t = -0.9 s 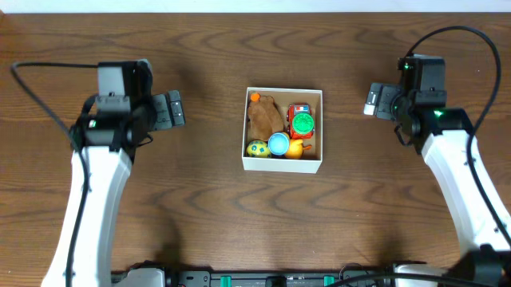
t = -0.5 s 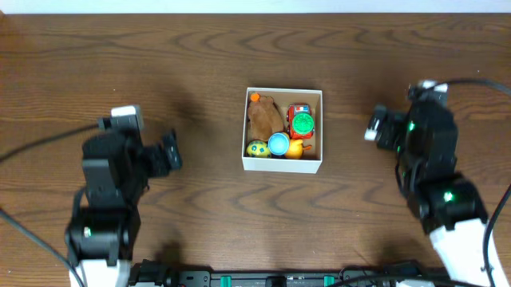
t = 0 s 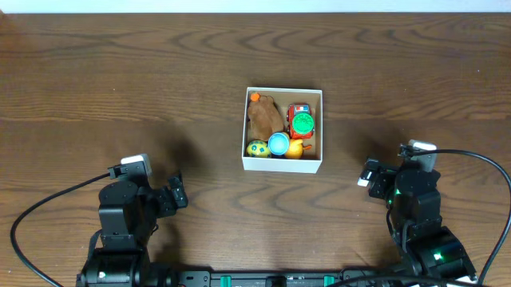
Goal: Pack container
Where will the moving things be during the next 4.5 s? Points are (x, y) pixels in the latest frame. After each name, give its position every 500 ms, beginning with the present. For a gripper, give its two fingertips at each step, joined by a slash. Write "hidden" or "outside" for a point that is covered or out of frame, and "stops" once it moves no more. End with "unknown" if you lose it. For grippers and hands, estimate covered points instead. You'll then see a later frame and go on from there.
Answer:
robot's left gripper: (142, 174)/(182, 169) (142, 174)/(183, 169) (142, 175)/(183, 169) (142, 175)/(183, 170) (142, 175)/(183, 170) (142, 175)/(183, 170) (142, 178)/(183, 173) (142, 166)/(185, 171) (143, 156)/(187, 163) (143, 156)/(187, 163)
robot's right gripper: (371, 152)/(413, 162) (371, 152)/(413, 162) (374, 148)/(417, 155) (376, 155)/(419, 156) (366, 162)/(409, 159) stops

